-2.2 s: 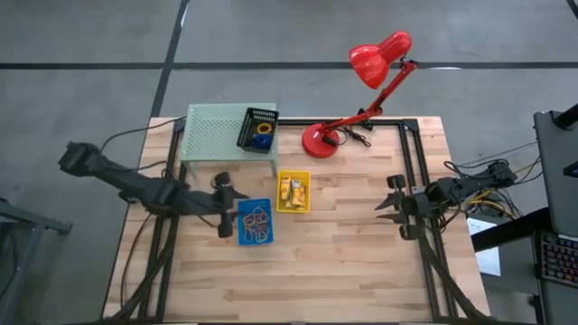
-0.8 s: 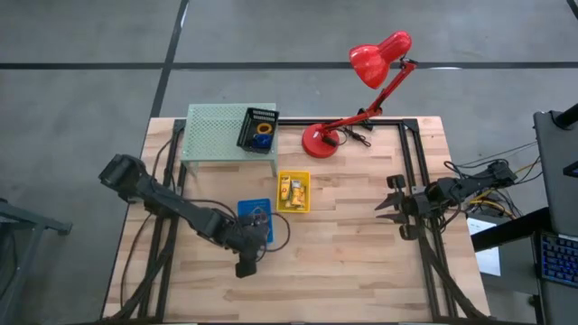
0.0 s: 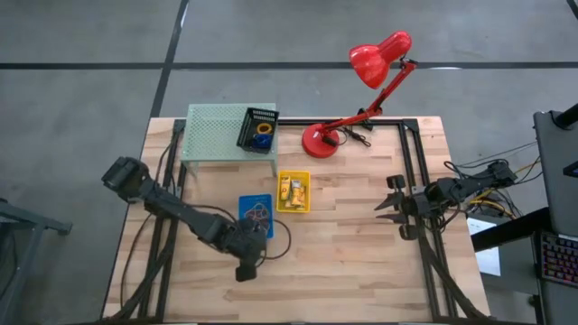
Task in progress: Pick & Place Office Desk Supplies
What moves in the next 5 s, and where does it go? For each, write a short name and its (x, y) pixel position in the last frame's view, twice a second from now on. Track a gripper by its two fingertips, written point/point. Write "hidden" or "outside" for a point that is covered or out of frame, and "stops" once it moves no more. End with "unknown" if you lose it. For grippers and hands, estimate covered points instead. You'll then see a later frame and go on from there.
blue basket of rubber bands: (256, 217) (256, 215) (256, 213) (256, 213) (256, 213) (253, 208) (251, 203) (248, 199) (232, 166) (216, 159) (207, 140)
robot's left gripper: (259, 250)/(259, 258) (261, 238)/(261, 247) (264, 233)/(264, 243) (257, 229)/(258, 239) (257, 230)/(257, 236) (258, 233)/(258, 234) (263, 232)/(263, 233) (254, 219)/(254, 220) (237, 188)/(237, 189) (220, 180)/(220, 181) (212, 163)/(213, 164)

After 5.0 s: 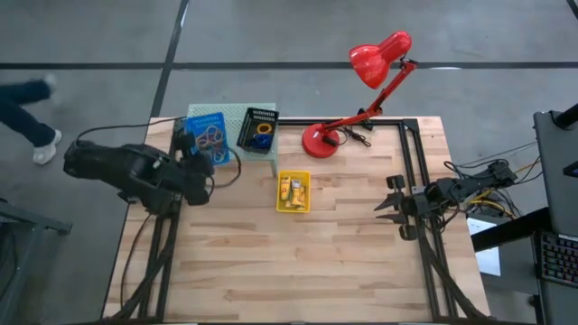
blue basket of rubber bands: (207, 140) (208, 125) (215, 122) (222, 126) stops
robot's left gripper: (212, 163)/(213, 164) (210, 141)/(211, 142) (217, 138)/(217, 139) (222, 144)/(222, 146) (226, 144)/(226, 145) (223, 145)/(223, 146) (222, 143)/(222, 150) (221, 138)/(222, 151) (227, 143)/(227, 158) (255, 174)/(254, 190) (281, 197)/(280, 212)

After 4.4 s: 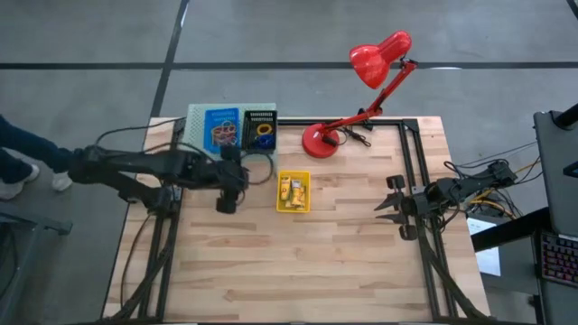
yellow basket of glue sticks: (294, 191) (294, 191) (294, 191) (294, 191) (293, 191) (293, 191) (291, 190) (293, 190) (296, 189) (288, 178) (261, 162)
robot's left gripper: (248, 169)/(247, 184) (277, 195)/(276, 209) (286, 205)/(284, 220) (285, 208)/(283, 221) (284, 205)/(283, 218) (283, 207)/(282, 214) (283, 210)/(283, 210) (284, 211)/(284, 212) (285, 210)/(285, 211) (283, 200)/(283, 201) (257, 181)/(257, 182)

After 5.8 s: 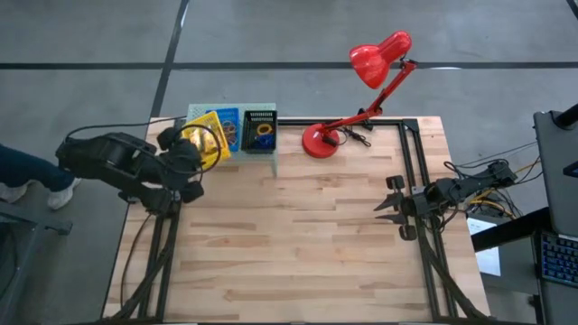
yellow basket of glue sticks: (204, 138) (201, 129) (192, 123) (180, 115) (175, 112) (181, 117) (196, 112) (191, 114) (186, 114) (183, 112) (177, 107)
robot's left gripper: (206, 160)/(206, 161) (205, 150)/(205, 150) (201, 138)/(201, 139) (191, 121)/(192, 121) (197, 114)/(198, 114) (197, 110)/(198, 109) (208, 119)/(208, 119) (198, 128)/(198, 129) (191, 130)/(192, 131) (188, 127)/(189, 128) (184, 123)/(184, 124)

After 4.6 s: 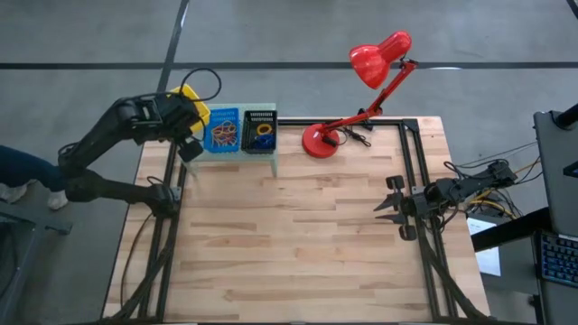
blue basket of rubber bands: (221, 130) (221, 130) (221, 130) (222, 130) (228, 130) (232, 130) stops
yellow basket of glue sticks: (182, 111) (175, 106) (172, 114) (180, 121) (188, 123) (191, 123) (188, 123) (191, 125) (193, 135) stops
robot's left gripper: (188, 127)/(188, 128) (182, 122)/(182, 122) (176, 128)/(177, 129) (185, 136)/(185, 137) (195, 137)/(195, 138) (197, 137)/(198, 138) (190, 139)/(190, 140) (183, 145)/(183, 145) (184, 151)/(184, 152) (190, 151)/(190, 151) (189, 150)/(189, 154)

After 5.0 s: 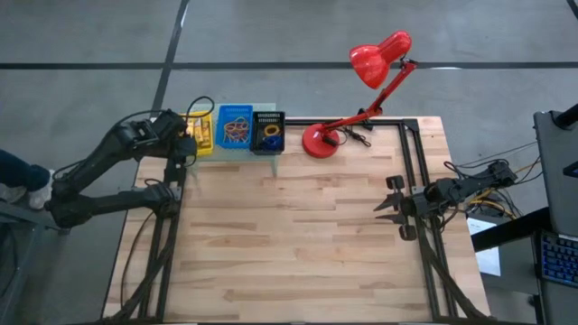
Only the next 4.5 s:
robot's left gripper: (189, 150)/(189, 154) (189, 144)/(189, 155) (187, 136)/(189, 150) (200, 132)/(203, 146) (242, 148)/(240, 160) (263, 182)/(262, 186) (262, 193)/(262, 193) (236, 194)/(236, 194) (227, 190)/(227, 190) (229, 189)/(229, 190)

